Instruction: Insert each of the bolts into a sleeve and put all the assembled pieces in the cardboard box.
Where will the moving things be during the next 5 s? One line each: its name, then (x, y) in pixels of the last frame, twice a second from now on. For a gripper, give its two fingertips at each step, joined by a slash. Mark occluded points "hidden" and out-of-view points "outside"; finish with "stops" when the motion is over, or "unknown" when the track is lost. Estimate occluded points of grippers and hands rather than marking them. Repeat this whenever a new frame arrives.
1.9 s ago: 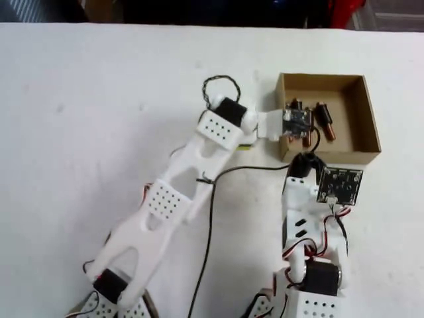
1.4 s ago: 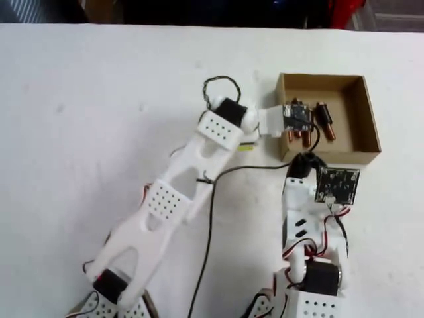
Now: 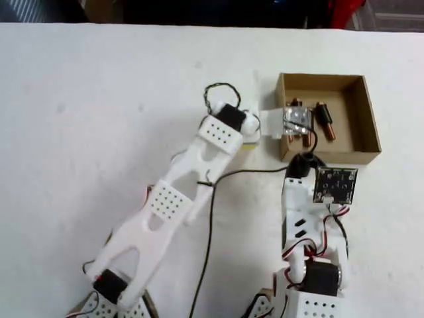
black sleeve: (307, 160) (307, 160) (307, 160) (307, 160) (307, 160) (307, 160) (314, 161) (322, 162) stops
right gripper: (297, 156)/(312, 155) (297, 156)/(312, 155) (297, 156)/(312, 155) (297, 156)/(312, 155) (297, 156)/(312, 155) (297, 156)/(312, 155) (305, 156)/(320, 156) (313, 157)/(328, 158) stops

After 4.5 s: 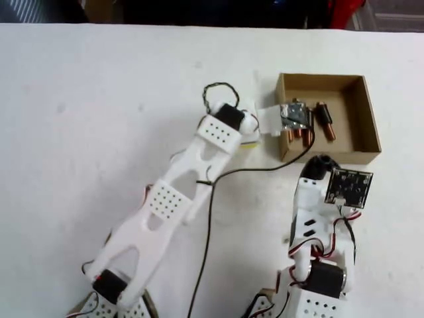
left gripper: (247, 135)/(248, 144) (247, 135)/(248, 144) (247, 135)/(248, 144) (247, 135)/(248, 144) (246, 135)/(247, 144) (243, 134)/(244, 143) (241, 134)/(242, 143) (226, 132)/(227, 141) (210, 130)/(213, 139) (189, 126)/(193, 134) (158, 119)/(164, 126)

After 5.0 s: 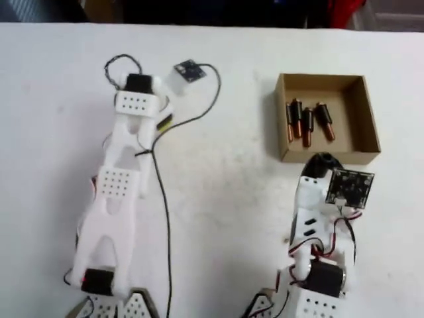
copper hex bolt: hidden hidden (134, 158) (139, 168) (138, 170) (135, 173) (135, 174) (137, 172) hidden hidden hidden
left gripper: (158, 119)/(164, 126) (136, 121)/(143, 128) (139, 147)/(145, 153) (141, 147)/(148, 155) (139, 149)/(146, 157) (137, 162)/(144, 171) (139, 165)/(146, 177) (141, 163)/(148, 173) (144, 157)/(151, 166) (147, 150)/(154, 158) (148, 150)/(154, 158)

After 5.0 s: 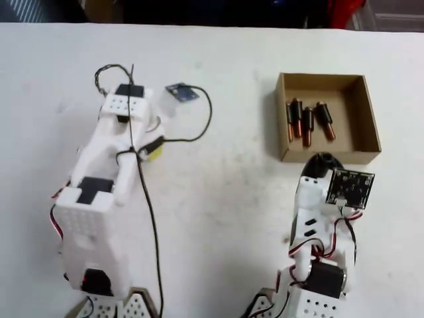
copper hex bolt: hidden (141, 172) (136, 169) (134, 168) (134, 168) (134, 168) (134, 157) (134, 147) (134, 138) hidden hidden
black sleeve: (326, 160) (311, 159) (251, 163) (230, 166) (222, 169) (214, 171) (218, 166) (221, 161) (224, 156) stops
left gripper: (148, 150)/(154, 158) (140, 156)/(150, 160) (134, 154)/(145, 156) (133, 153)/(144, 156) (133, 153)/(144, 156) (133, 153)/(144, 156) (133, 145)/(143, 149) (132, 137)/(142, 141) (137, 119)/(147, 124) (161, 81)/(171, 86) (169, 49)/(181, 54)
right gripper: (317, 155)/(332, 156) (301, 154)/(316, 153) (241, 158)/(255, 154) (220, 162)/(235, 155) (212, 165)/(226, 157) (203, 168)/(218, 158) (207, 162)/(222, 154) (211, 156)/(226, 150) (214, 152)/(229, 146) stops

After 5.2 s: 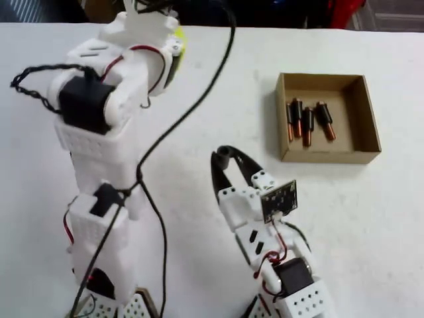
copper hex bolt: hidden hidden (167, 75) (171, 86) (199, 94) (214, 106) (214, 116) (214, 120) (216, 125) (218, 129) (220, 136)
left gripper: (168, 34)/(182, 39) (166, 52)/(181, 57) (162, 72)/(178, 78) (166, 81)/(181, 89) (195, 85)/(211, 94) (209, 99)/(225, 106) (208, 112)/(224, 117) (208, 116)/(223, 121) (210, 121)/(225, 125) (212, 126)/(227, 130) (214, 133)/(229, 137)

